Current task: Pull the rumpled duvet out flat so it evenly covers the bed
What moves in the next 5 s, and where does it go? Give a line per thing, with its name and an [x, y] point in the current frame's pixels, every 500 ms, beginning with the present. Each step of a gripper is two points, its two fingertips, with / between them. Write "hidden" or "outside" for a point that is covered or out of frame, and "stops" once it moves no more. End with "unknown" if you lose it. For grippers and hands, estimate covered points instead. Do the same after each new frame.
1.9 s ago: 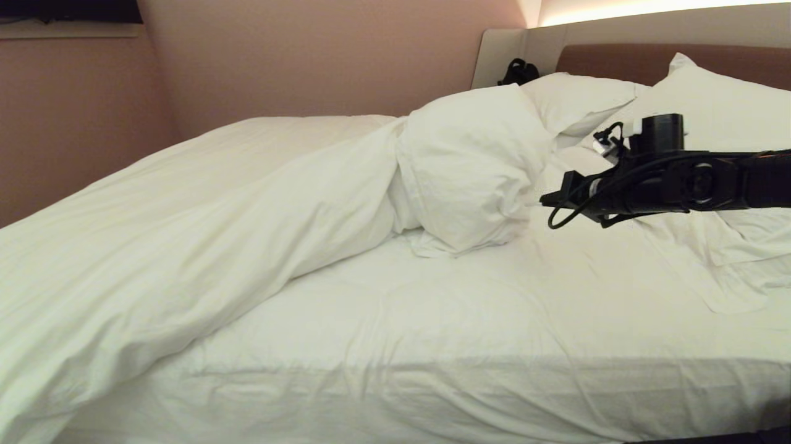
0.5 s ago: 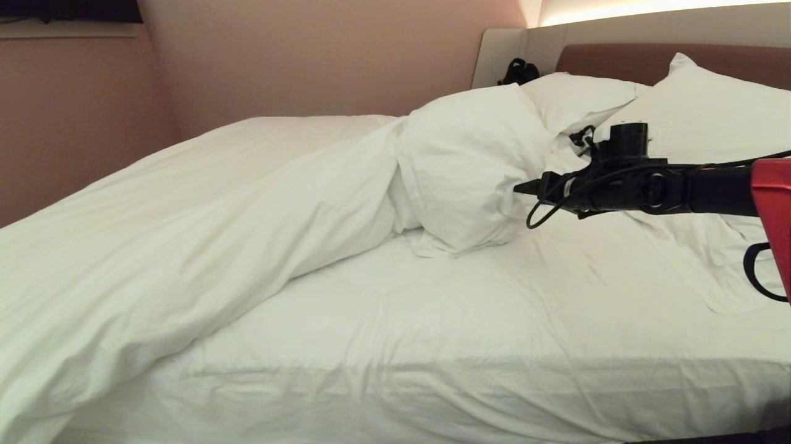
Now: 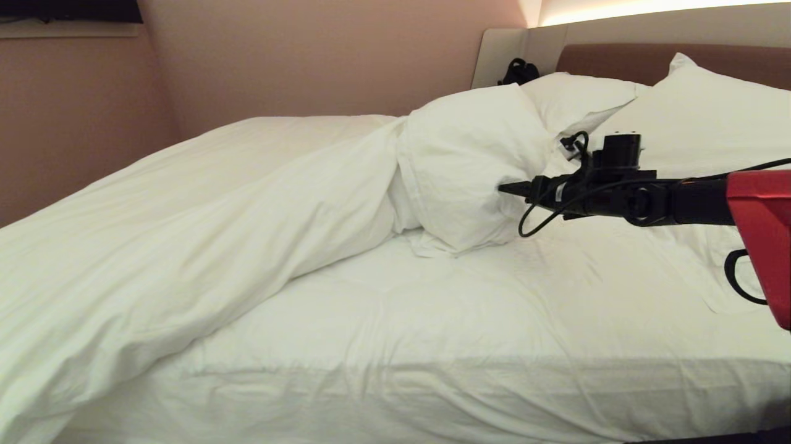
white duvet: [235, 231] [235, 231] [235, 231] [235, 231] [235, 231] [238, 231] [253, 231] [295, 234] [369, 230] [398, 227] [399, 236]
robot's right gripper: [503, 184]/[530, 194] [486, 200]/[510, 204] [484, 194]/[510, 197] [478, 203]/[505, 205] [489, 205]/[492, 205] [494, 199]/[494, 199] [529, 158]/[529, 158] [604, 108]/[604, 108] [719, 49]/[720, 49] outside outside

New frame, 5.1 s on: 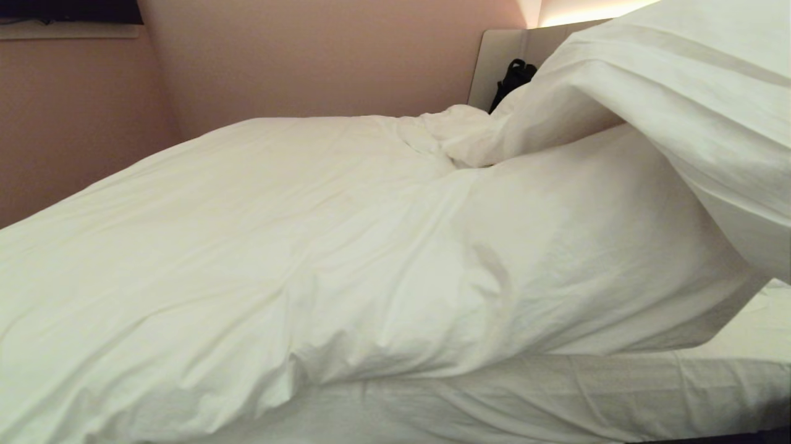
white duvet: [398, 239] [409, 253] [417, 264] [419, 267] [413, 271] [386, 281] [359, 290] [349, 294] stops
robot's right gripper: outside outside outside outside outside outside outside outside [753, 139]/[762, 139] [675, 218]/[675, 217] [663, 267]/[663, 267]

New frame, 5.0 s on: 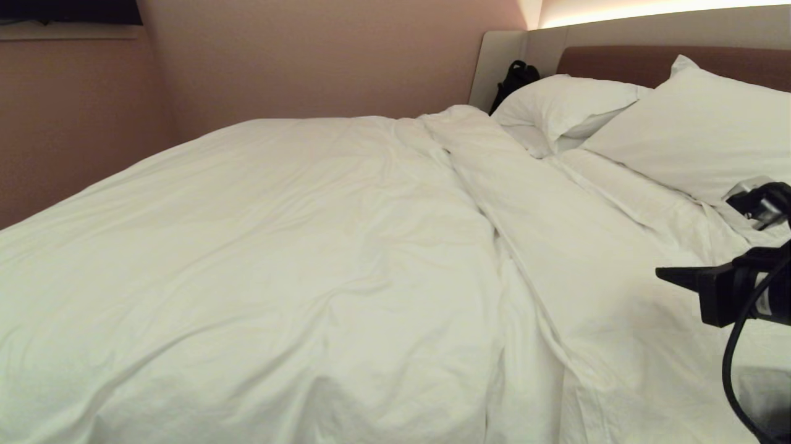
robot's right gripper: [663, 267]/[663, 267] [647, 354]/[647, 354] [632, 377]/[632, 377] [606, 400]/[607, 399] outside outside outside outside [541, 396]/[541, 396] [535, 416]/[535, 415] [532, 428]/[532, 428]

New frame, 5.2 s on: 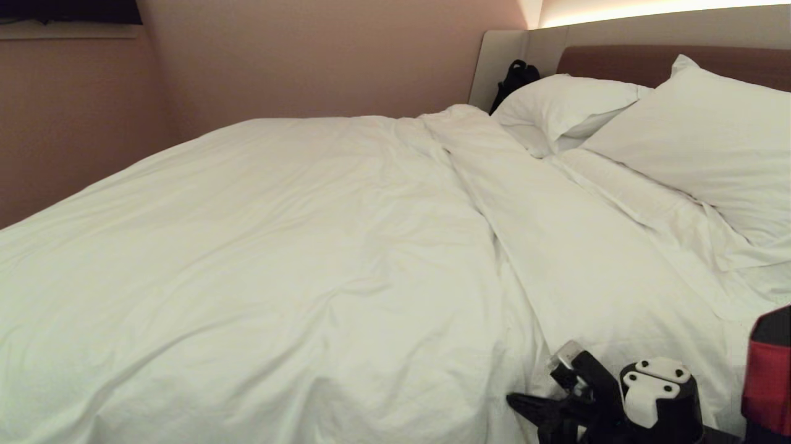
robot's right gripper: [517, 399]/[517, 399] [512, 242]/[512, 242] [695, 154]/[695, 154] [784, 234]/[785, 234] [750, 289]/[750, 289] [730, 284]/[753, 300] [719, 284]/[730, 303] [705, 288]/[697, 304] [681, 292]/[669, 305] [662, 306]/[652, 315] [640, 325]/[636, 327]

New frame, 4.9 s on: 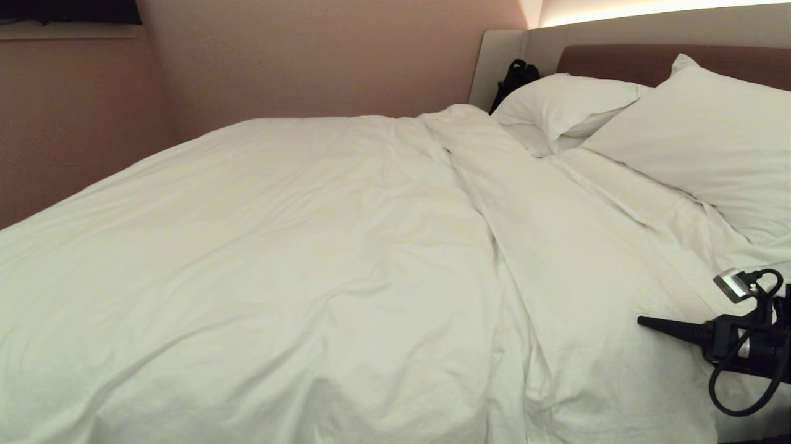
white duvet: [345, 294] [351, 293] [358, 293] [366, 292] [381, 290] [395, 288] [393, 289] [387, 292] [381, 294] stops
robot's right gripper: [640, 324]/[636, 327] [642, 329]/[640, 330] [646, 324]/[646, 324] [693, 296]/[693, 296] [775, 260]/[775, 260] outside outside outside outside [660, 242]/[642, 262] [550, 295]/[562, 302]

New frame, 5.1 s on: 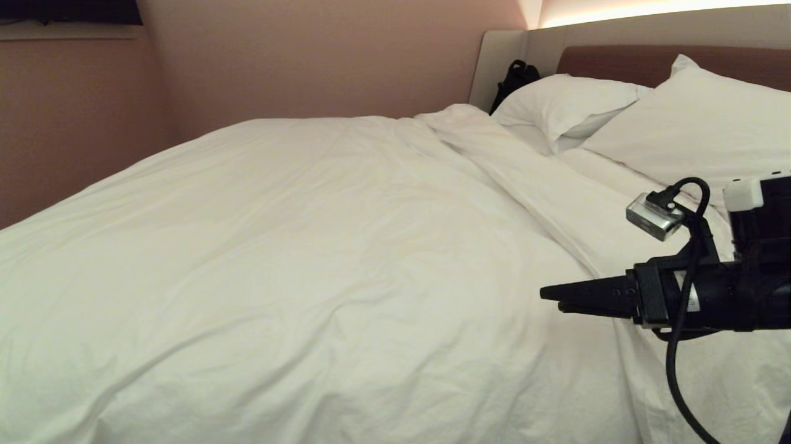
robot's right gripper: [548, 293]/[565, 301] [599, 303]/[611, 305] [642, 299]/[643, 299] [638, 303]/[683, 300] [613, 314]/[680, 304] [603, 319]/[673, 307] [626, 306]/[702, 295] [646, 304]/[692, 297] [666, 283]/[668, 283] [656, 227]/[658, 227] [604, 213]/[606, 213]

